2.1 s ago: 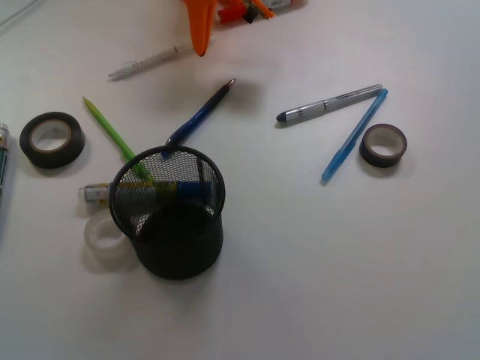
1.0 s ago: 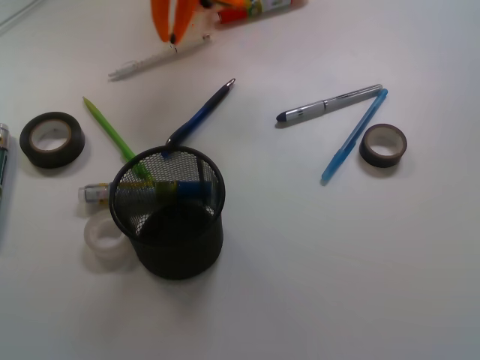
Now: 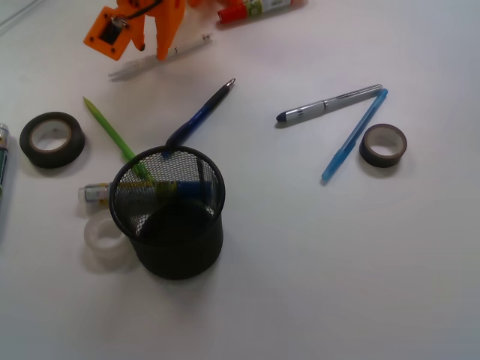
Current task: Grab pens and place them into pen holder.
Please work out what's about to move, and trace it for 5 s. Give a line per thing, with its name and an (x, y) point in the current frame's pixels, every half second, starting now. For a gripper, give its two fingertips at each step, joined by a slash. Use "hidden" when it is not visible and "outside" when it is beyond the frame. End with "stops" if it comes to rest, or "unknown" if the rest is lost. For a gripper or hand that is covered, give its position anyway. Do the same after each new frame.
white pen: (160, 57) (161, 58) (142, 56) (135, 44) (160, 104) (184, 192) (165, 191) (154, 191) stops
orange gripper: (142, 49)/(161, 59) (144, 58)/(157, 68) (125, 59)/(136, 68) (115, 41)/(134, 45) (141, 102)/(167, 102) (160, 183)/(194, 184) (96, 122)/(149, 129) (77, 107)/(133, 109) (98, 139)/(143, 125) (83, 144)/(126, 128) (91, 142)/(121, 128)

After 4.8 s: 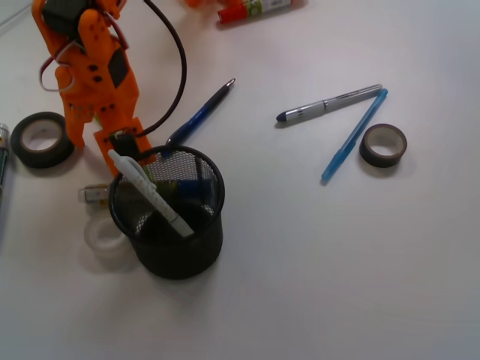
green pen: (119, 142) (117, 140) (110, 90) (108, 11) (187, 67) (184, 191) (187, 214) stops
dark blue pen: (198, 119) (198, 119) (198, 119) (198, 119) (198, 119) (198, 119) (198, 119) (198, 119) (203, 121) (212, 129) (227, 133)
orange gripper: (79, 146)/(122, 128) (107, 135)/(119, 129) (103, 85)/(115, 83) (103, 26)/(124, 31) (179, 98)/(200, 100) (134, 151)/(209, 160) (134, 105)/(210, 113) (157, 85)/(210, 95) (167, 98)/(216, 110) (174, 112)/(224, 121) (218, 141)/(244, 142)

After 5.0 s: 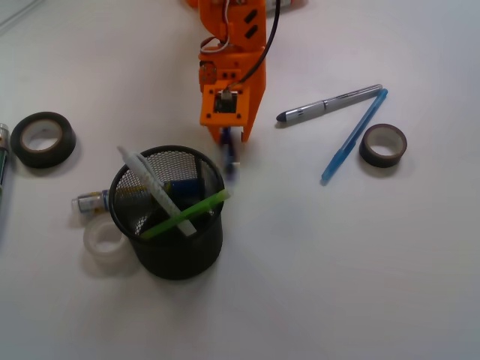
white pen: (157, 191) (157, 191) (157, 191) (157, 191) (157, 191) (147, 198) stops
green pen: (187, 214) (187, 214) (187, 214) (187, 214) (187, 214) (184, 223) stops
dark blue pen: (227, 133) (222, 97) (209, 54) (193, 64) (177, 145) (162, 204) (161, 217) stops
silver pen: (329, 104) (329, 104) (329, 104) (329, 104) (329, 104) (329, 104) (329, 104) (329, 104) (330, 99) (346, 97) (341, 66)
orange gripper: (218, 141)/(244, 142) (214, 111)/(232, 112) (198, 68)/(218, 69) (179, 73)/(206, 74) (163, 147)/(190, 147) (139, 154)/(207, 161) (265, 77)/(302, 88) (341, 89)/(333, 81) (330, 104)/(317, 80) (353, 116)/(340, 91) outside

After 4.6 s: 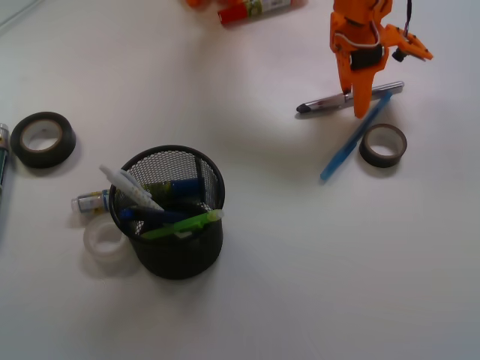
silver pen: (349, 97) (339, 58) (329, 19) (245, 13) (211, 83) (204, 182) (187, 176) stops
light blue pen: (355, 137) (355, 137) (355, 138) (355, 139) (355, 139) (355, 139) (355, 139) (355, 139) (355, 139) (355, 138) (359, 121)
orange gripper: (360, 118)/(347, 94) outside outside (212, 9)/(240, 11) (196, 92)/(221, 95) (201, 136)/(242, 143) (307, 85)/(327, 96) (376, 120)/(359, 109) (369, 151)/(352, 132) (361, 150)/(350, 136) (355, 128)/(351, 120)

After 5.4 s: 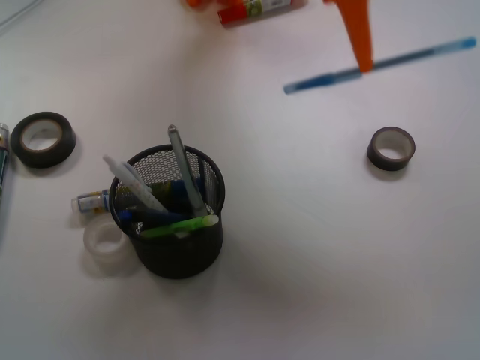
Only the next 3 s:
light blue pen: (379, 65) (259, 51) (211, 82) (185, 148) (186, 195) (191, 205) (191, 205)
orange gripper: (366, 72)/(364, 65) (245, 58)/(263, 61) (199, 101)/(219, 103) (167, 123)/(204, 125) (198, 71)/(223, 75) (231, 26)/(234, 30) (213, 51)/(216, 52)

